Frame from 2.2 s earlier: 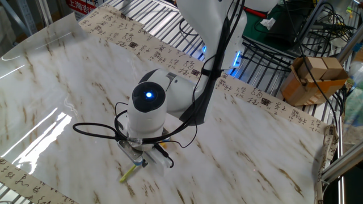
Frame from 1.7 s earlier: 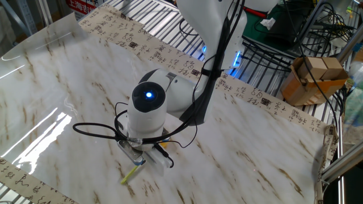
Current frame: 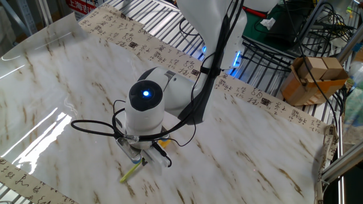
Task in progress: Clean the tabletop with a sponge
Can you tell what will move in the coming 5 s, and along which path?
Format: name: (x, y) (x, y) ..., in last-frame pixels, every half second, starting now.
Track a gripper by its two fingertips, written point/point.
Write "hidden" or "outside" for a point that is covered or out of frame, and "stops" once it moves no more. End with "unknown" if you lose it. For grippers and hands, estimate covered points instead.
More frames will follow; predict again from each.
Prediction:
gripper: (141, 160)/(141, 160) (141, 160)/(141, 160) (133, 151)/(149, 169) (135, 153)/(151, 172) (137, 155)/(153, 173) (137, 155)/(153, 173) (137, 155)/(153, 173) (137, 155)/(153, 173) (145, 162)/(146, 162) (147, 157)/(147, 158) (148, 159)/(148, 159)

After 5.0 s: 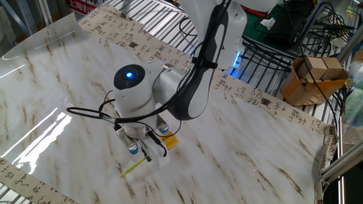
yellow sponge brush with green handle: (149, 156) (149, 158) (142, 166) (143, 164) (144, 163) (145, 161) (145, 158) (139, 155) (138, 154) stops
gripper: (148, 159)/(148, 159) (146, 163)/(146, 164) (142, 170)/(142, 170) (144, 169)/(144, 169) (144, 165)/(145, 165) (145, 162)/(146, 163) (145, 161)/(145, 161) (138, 158)/(139, 159) (137, 157)/(138, 157) (136, 155)/(137, 156) (136, 154)/(136, 154)

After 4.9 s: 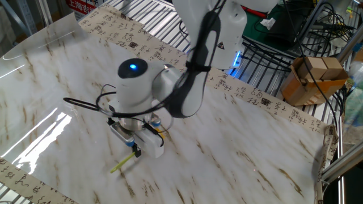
yellow sponge brush with green handle: (137, 151) (137, 150) (137, 148) (138, 150) (140, 151) (145, 155) (148, 157) (146, 154) (145, 152) (142, 150) (138, 151)
gripper: (136, 154)/(137, 155) (136, 153)/(136, 154) (135, 151)/(135, 152) (135, 151)/(135, 151) (137, 153)/(138, 154) (142, 156)/(142, 157) (146, 160)/(147, 161) (147, 161)/(148, 161) (145, 155)/(145, 156) (141, 152)/(141, 153) (137, 153)/(137, 153)

